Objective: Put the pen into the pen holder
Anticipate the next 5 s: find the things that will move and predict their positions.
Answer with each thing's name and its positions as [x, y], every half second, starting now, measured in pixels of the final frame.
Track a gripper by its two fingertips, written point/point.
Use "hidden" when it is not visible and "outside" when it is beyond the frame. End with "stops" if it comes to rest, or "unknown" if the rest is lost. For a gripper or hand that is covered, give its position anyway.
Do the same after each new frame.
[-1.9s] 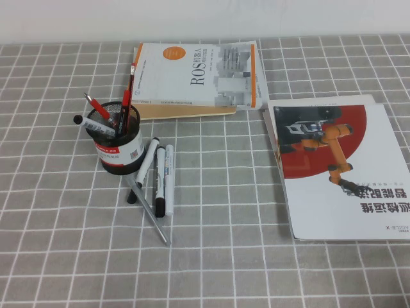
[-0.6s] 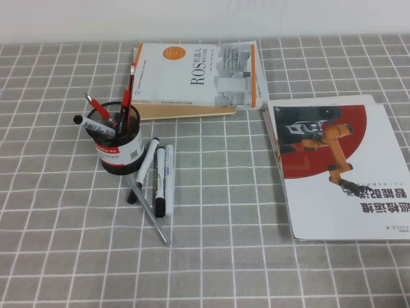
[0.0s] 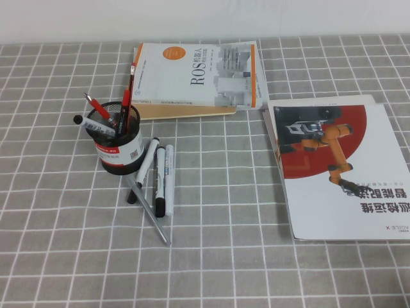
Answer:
robot's right gripper: outside outside outside outside outside outside [409, 240]/[409, 240] [329, 186]/[329, 186] [214, 165]/[214, 165] [170, 205]/[177, 196] [143, 223]/[155, 208]

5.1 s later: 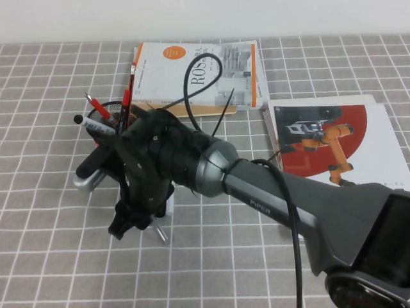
silver pen: [149, 210] [151, 206] [132, 190] [125, 160] [146, 87] [106, 72] [118, 80] [119, 137] [122, 139] stops
robot's right gripper: [139, 219]/[151, 205] [142, 205]/[154, 192] [147, 204]/[149, 201] [112, 170]/[115, 168] [133, 82]/[137, 80] [90, 64]/[94, 62] [120, 62]/[129, 60] [123, 71]/[137, 68] [120, 28]/[120, 28] [284, 39]/[284, 39] outside

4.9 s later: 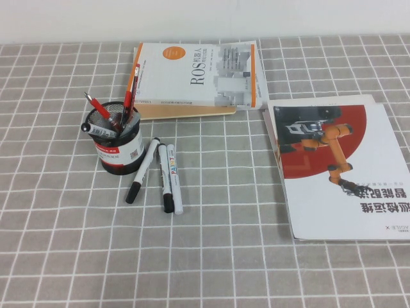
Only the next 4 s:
robot's right gripper: outside [402, 227]/[402, 227] [404, 273]/[404, 273] outside outside outside outside stops

